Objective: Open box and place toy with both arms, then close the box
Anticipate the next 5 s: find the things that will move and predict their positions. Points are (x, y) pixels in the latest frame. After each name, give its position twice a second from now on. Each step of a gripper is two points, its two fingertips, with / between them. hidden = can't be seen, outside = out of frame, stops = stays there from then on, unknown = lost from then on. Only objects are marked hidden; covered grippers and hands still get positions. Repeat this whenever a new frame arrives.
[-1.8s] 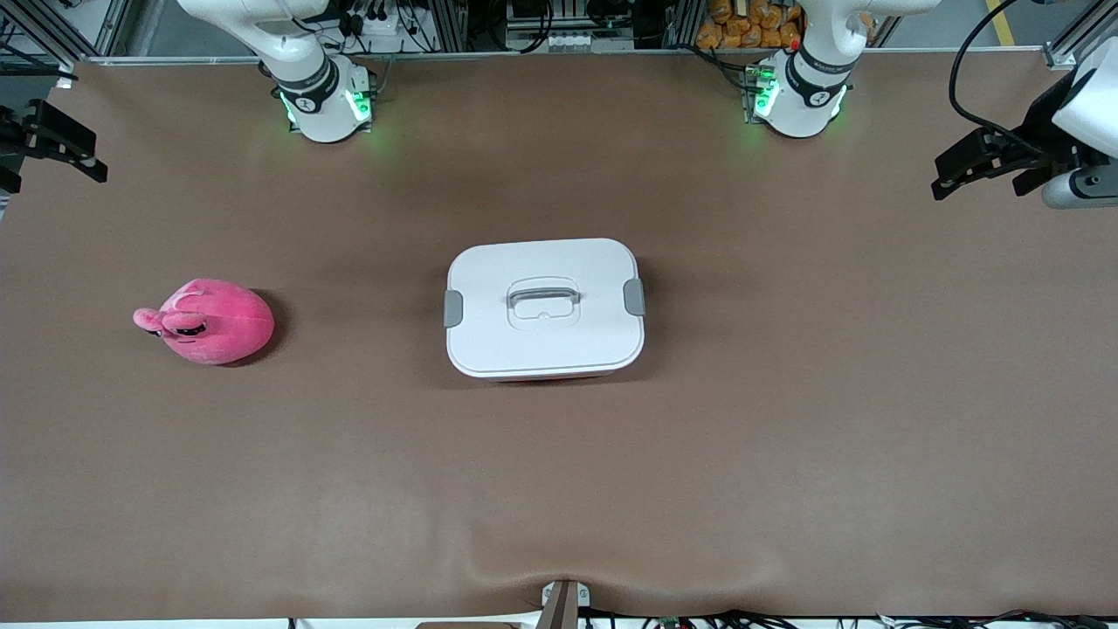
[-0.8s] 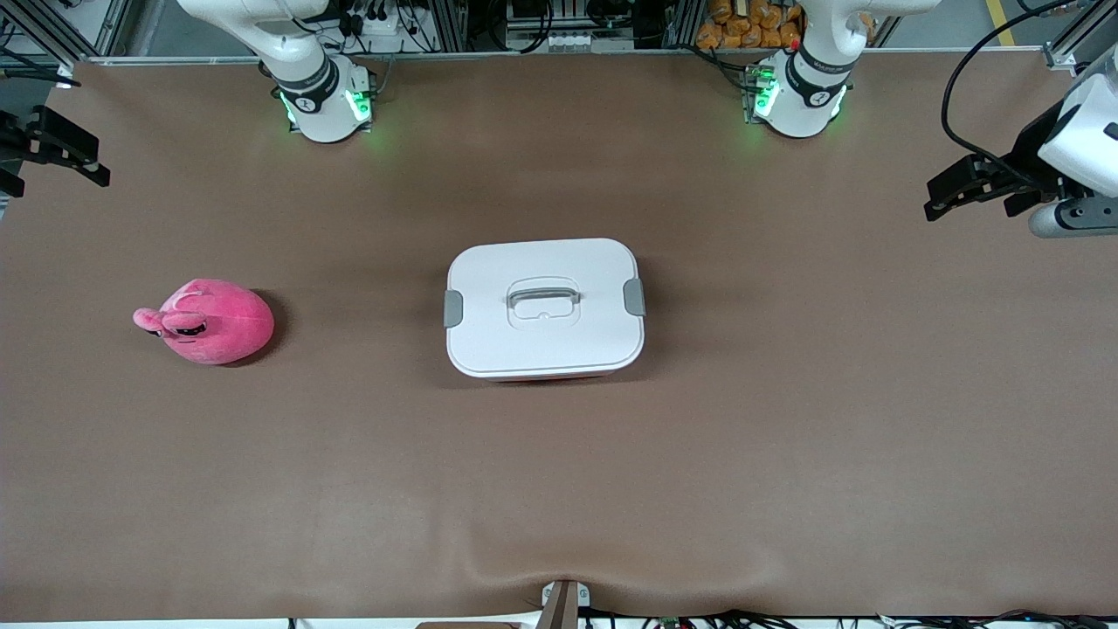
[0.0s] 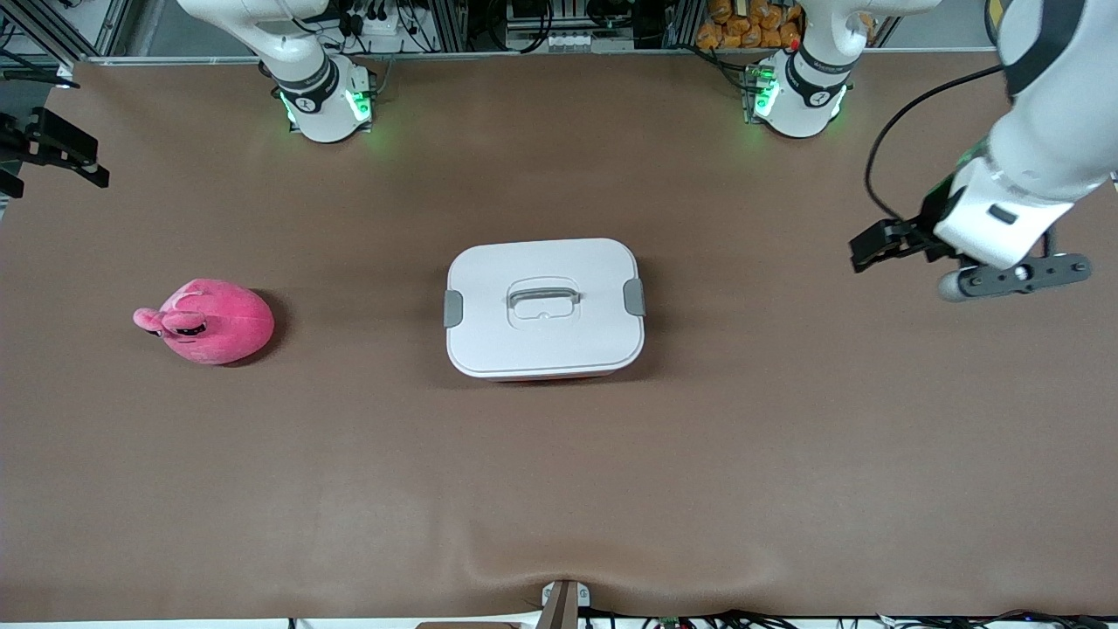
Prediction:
robot's left gripper: (864, 273)/(933, 262) (778, 299)/(836, 276) (675, 319)/(720, 284) (602, 319)/(636, 277) (555, 309)/(577, 264) (550, 307)/(556, 265) (551, 305)/(550, 269) (548, 298)/(547, 277) (547, 291)/(547, 288) stops

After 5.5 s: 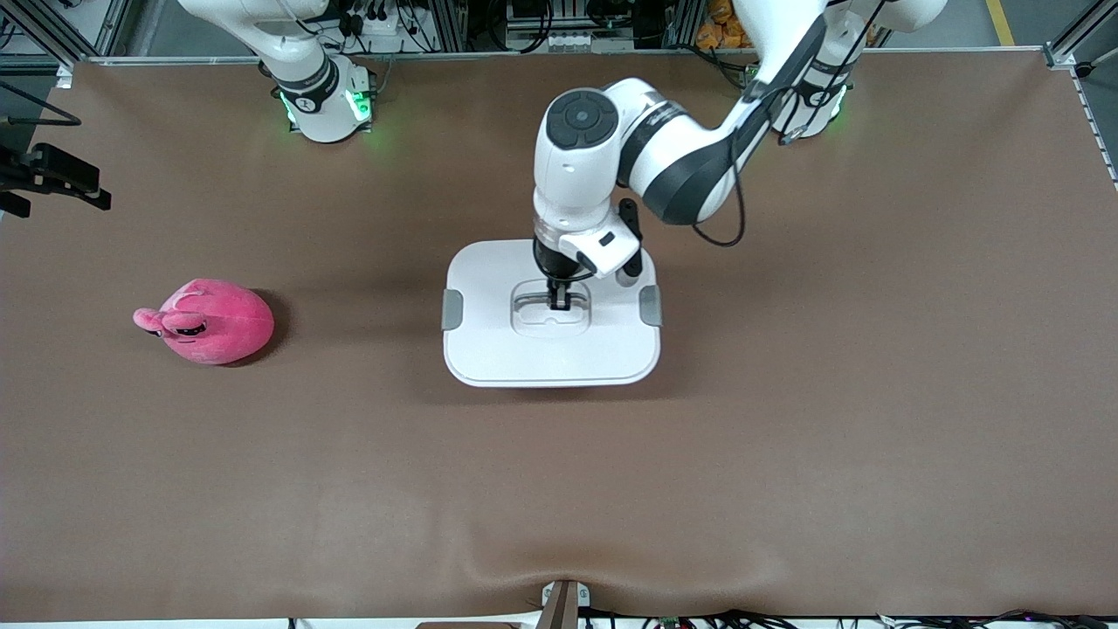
white box lid with grey clips: (552, 313) (647, 332) (742, 352) (809, 370) (849, 372) (892, 371) (915, 363) (918, 362) (888, 369) (868, 369) (848, 370)
robot's left gripper: (555, 297)/(555, 294) (639, 315)/(638, 311) (746, 333)/(746, 329) (824, 357)/(825, 353) (852, 354)/(852, 349) (905, 357)/(905, 352) (931, 349)/(931, 344) (932, 350)/(932, 345) (900, 358)/(900, 353) (878, 355)/(878, 350) (865, 355)/(865, 350)
robot's right gripper: (31, 209)/(106, 202) (56, 228)/(127, 221) (79, 237)/(147, 229) (116, 242)/(180, 229) (135, 262)/(195, 241) (152, 292)/(202, 257) (138, 321)/(178, 275) (147, 345)/(173, 295) (159, 355)/(176, 304) (170, 357)/(184, 308) (186, 345)/(192, 319)

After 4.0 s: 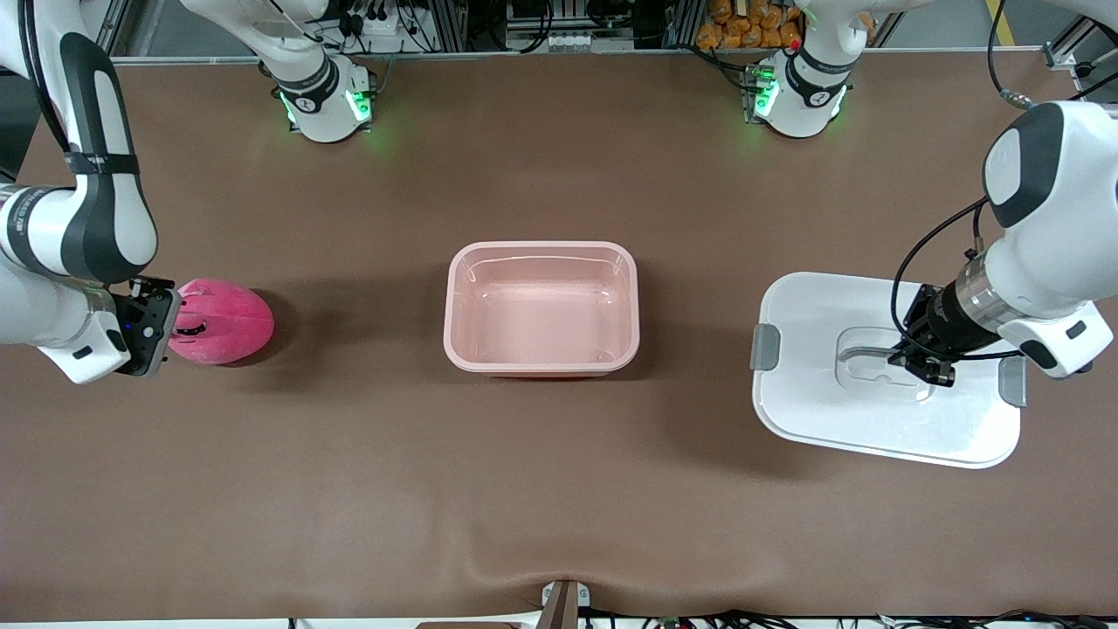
white box lid with grey clips: (889, 369) (869, 369) (849, 370) (830, 370) (815, 368) (801, 366) (789, 367) (773, 365) stops
pink plush toy: (210, 321) (211, 323) (212, 324) (213, 325) (231, 317) (249, 310) (275, 300) (322, 288) (379, 273) (429, 259) (469, 268)
robot's left gripper: (901, 358)/(901, 354) (879, 355)/(879, 351) (865, 354)/(865, 350) (842, 363)/(842, 358) (824, 362)/(824, 358) (811, 360)/(812, 355) (801, 359)/(801, 354) (783, 357)/(783, 353) stops
robot's right gripper: (159, 355)/(176, 304) (169, 358)/(183, 308) (186, 345)/(192, 319) (193, 336)/(195, 328) (190, 329)/(192, 322) (216, 313)/(219, 306) (245, 296)/(249, 289) (295, 285)/(301, 280) (354, 265)/(361, 262) (401, 245)/(408, 244) (448, 256)/(456, 256)

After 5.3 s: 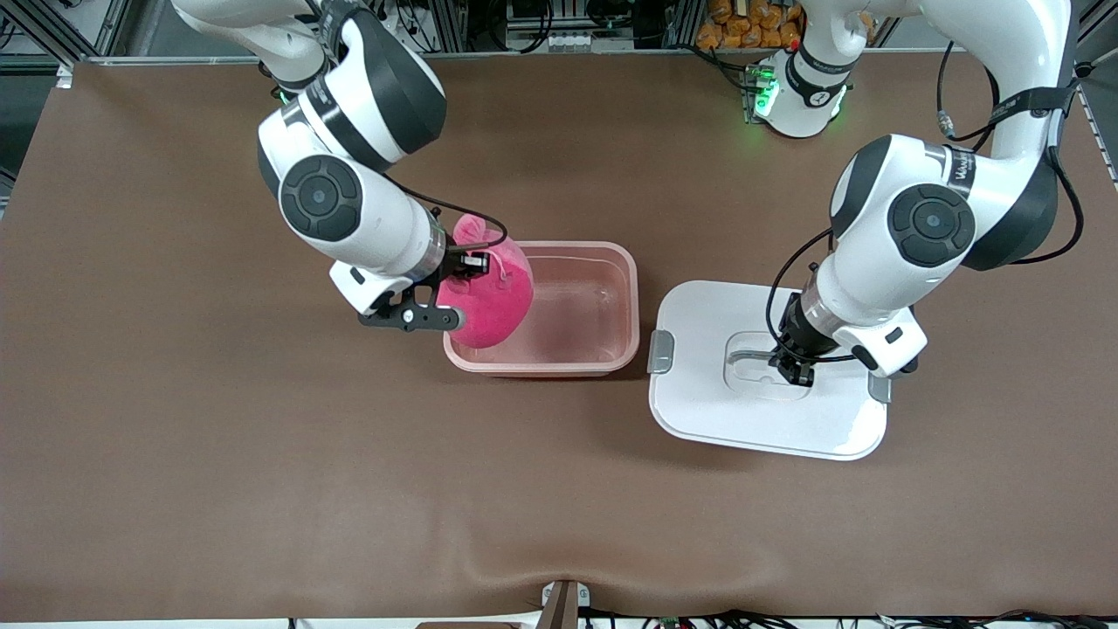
pink plush toy: (486, 285) (495, 295) (504, 304) (521, 311) (538, 316) (553, 316) stops
robot's right gripper: (459, 273)/(467, 274) (485, 288)/(492, 288) (486, 295)/(493, 295) (503, 311)/(510, 311) (527, 324)/(533, 325) (566, 327)/(572, 329) (588, 327)/(594, 329) (576, 325)/(602, 333) (559, 312)/(606, 327) (545, 311)/(594, 329) (494, 323)/(545, 344)

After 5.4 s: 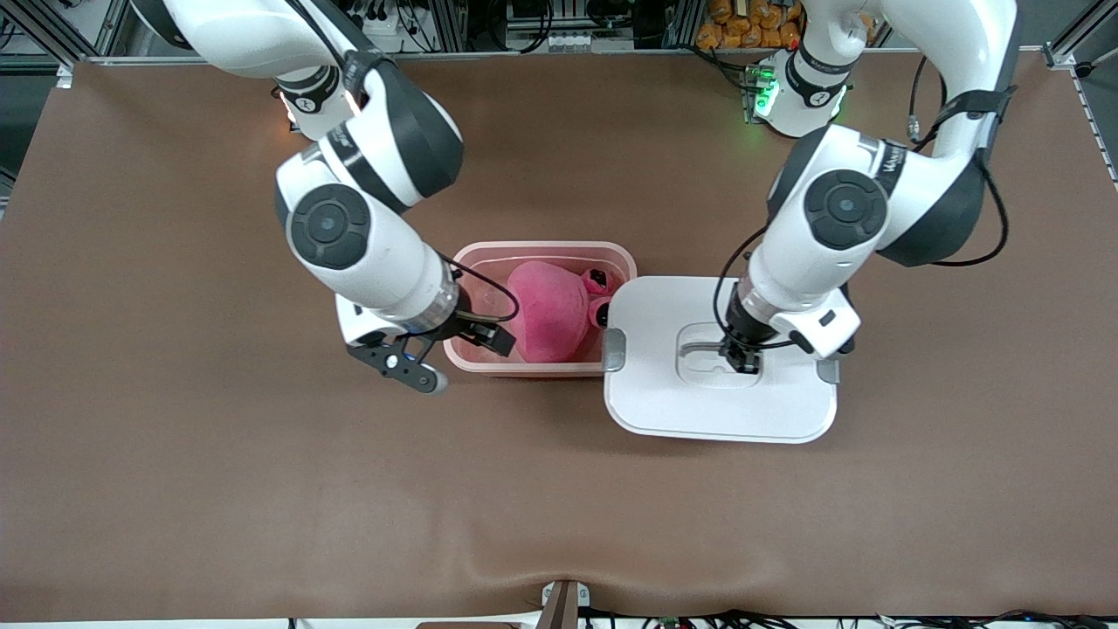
white box lid with grey clips: (721, 358) (684, 348) (646, 338) (619, 334) (586, 325) (563, 321) (545, 307) (540, 303) stops
robot's left gripper: (728, 348)/(728, 344) (687, 336)/(687, 332) (650, 321)/(650, 317) (627, 322)/(627, 318) (587, 309)/(587, 305) (570, 307)/(569, 303) (547, 292)/(547, 288) (542, 289)/(542, 285) stops
robot's right gripper: (447, 324)/(500, 348) (393, 318)/(444, 347) (321, 296)/(375, 324) (247, 285)/(308, 303) (147, 261)/(217, 266) (85, 236)/(161, 235) (71, 218)/(147, 217) (63, 199)/(139, 194) (56, 196)/(134, 191) (47, 199)/(127, 195) (46, 200)/(126, 196)

